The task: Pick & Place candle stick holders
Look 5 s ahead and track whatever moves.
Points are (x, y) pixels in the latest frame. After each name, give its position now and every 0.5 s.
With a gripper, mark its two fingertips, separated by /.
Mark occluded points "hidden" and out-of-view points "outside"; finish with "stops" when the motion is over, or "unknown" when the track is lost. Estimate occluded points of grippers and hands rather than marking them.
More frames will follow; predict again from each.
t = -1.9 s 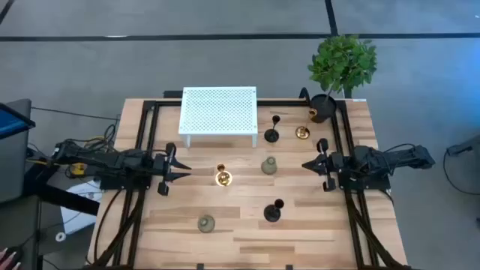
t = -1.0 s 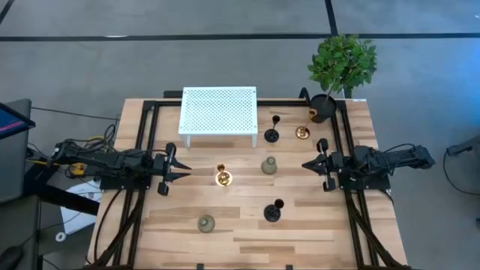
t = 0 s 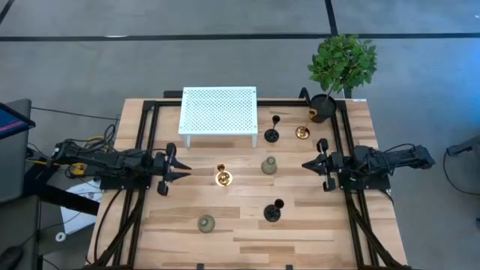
robot's left gripper: (192, 169)/(191, 174) (191, 169)/(190, 172) (191, 169)/(190, 172) (191, 168)/(190, 171) (191, 168)/(190, 171) (190, 162)/(188, 165) (193, 163)/(192, 165) (200, 164)/(200, 164) (202, 165)/(202, 165) (201, 170)/(201, 170) (201, 170)/(201, 171)
robot's right gripper: (302, 165)/(302, 165) (302, 165)/(302, 165) (302, 165)/(302, 165) (302, 163)/(302, 163) (302, 163)/(302, 163) (304, 161)/(304, 161) (307, 155)/(307, 155) (310, 150)/(310, 150) (296, 150)/(296, 150) (290, 151)/(290, 151) (290, 151)/(290, 151)

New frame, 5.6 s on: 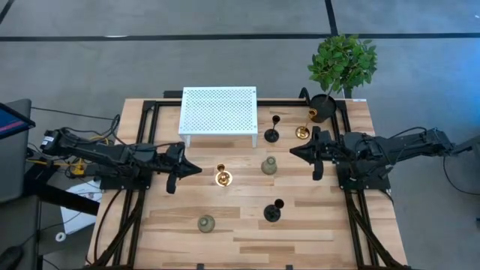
gold candlestick holder: (223, 175) (223, 175) (223, 175) (223, 175) (223, 175) (223, 175) (223, 175) (223, 175) (219, 172) (213, 157) (207, 135)
robot's left gripper: (202, 171)/(202, 171) (208, 172)/(208, 172) (212, 174)/(212, 174) (218, 170)/(219, 175) (220, 167)/(223, 178) (224, 167)/(226, 177) (224, 166)/(226, 173) (225, 169)/(225, 169) (221, 167)/(221, 167) (213, 153)/(213, 153) (202, 119)/(203, 120)

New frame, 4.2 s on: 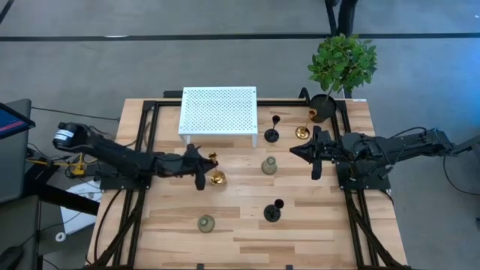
gold candlestick holder: (216, 170) (211, 148) (205, 128) (200, 109) (195, 91) stops
robot's left gripper: (217, 162)/(218, 163) (212, 145)/(213, 145) (193, 104)/(193, 104) (192, 83)/(193, 84) (193, 78)/(194, 79) (195, 79)/(196, 80) (190, 78)/(196, 80) (194, 92)/(202, 97) (202, 112)/(204, 115) (207, 129)/(207, 129) (208, 153)/(208, 153)
robot's right gripper: (290, 150)/(290, 150) (290, 149)/(290, 149) (290, 146)/(290, 146) (289, 146)/(289, 146) (284, 149)/(284, 149) (283, 149)/(283, 149) (282, 149)/(282, 149) (283, 149)/(283, 149) (290, 149)/(290, 149) (299, 150)/(299, 150) (299, 162)/(299, 162)

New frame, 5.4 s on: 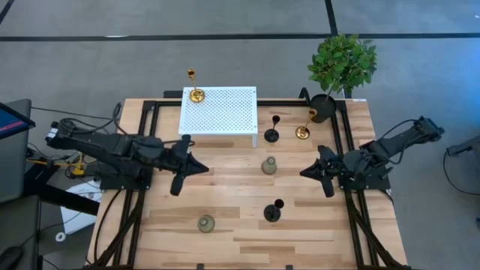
black candlestick holder: (274, 211) (274, 211) (274, 211) (274, 211) (274, 210) (274, 210) (274, 204) (275, 198) (268, 176) (244, 147) (223, 110)
robot's left gripper: (208, 170)/(208, 170) (219, 186)/(219, 186) (217, 185)/(217, 185) (215, 183)/(215, 183) (215, 183)/(215, 183) (215, 183)/(215, 183) (214, 183)/(214, 183) (213, 182)/(213, 182) (202, 173)/(202, 173) (190, 164)/(190, 164) (181, 160)/(181, 160)
robot's right gripper: (300, 174)/(300, 174) (300, 174)/(300, 174) (297, 185)/(297, 185) (289, 204)/(289, 203) (277, 216)/(277, 206) (268, 213)/(268, 207) (269, 211)/(269, 211) (268, 192)/(268, 192) (262, 170)/(262, 170) (237, 140)/(237, 140) (216, 104)/(216, 104)

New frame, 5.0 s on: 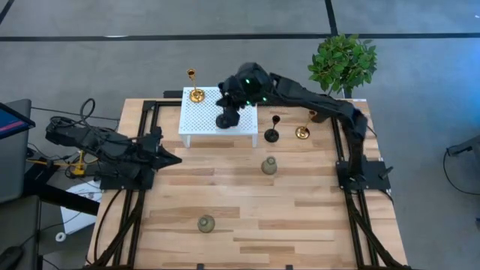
black candlestick holder: (223, 110) (219, 93) (219, 88) stops
robot's right gripper: (216, 104)/(216, 104) (214, 84)/(214, 84) (214, 81)/(214, 81) (214, 81)/(214, 81) (214, 79)/(214, 79) (213, 80)/(214, 78) (213, 88)/(216, 80) (237, 100)/(239, 92) (257, 132)/(257, 128) (263, 144)/(263, 144) (275, 135)/(275, 135)

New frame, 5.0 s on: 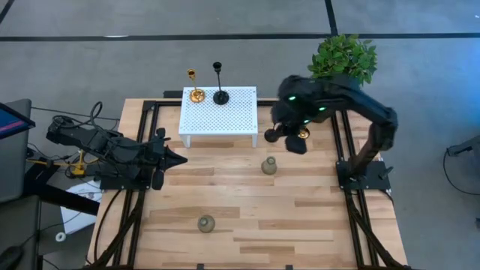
robot's right gripper: (275, 135)/(275, 135) (276, 137)/(276, 137) (275, 144)/(275, 144) (275, 161)/(275, 161) (270, 162)/(270, 162) (269, 164)/(269, 164) (269, 167)/(269, 166) (269, 174)/(269, 167) (267, 174)/(267, 170) (271, 162)/(272, 158) (271, 163)/(271, 159)

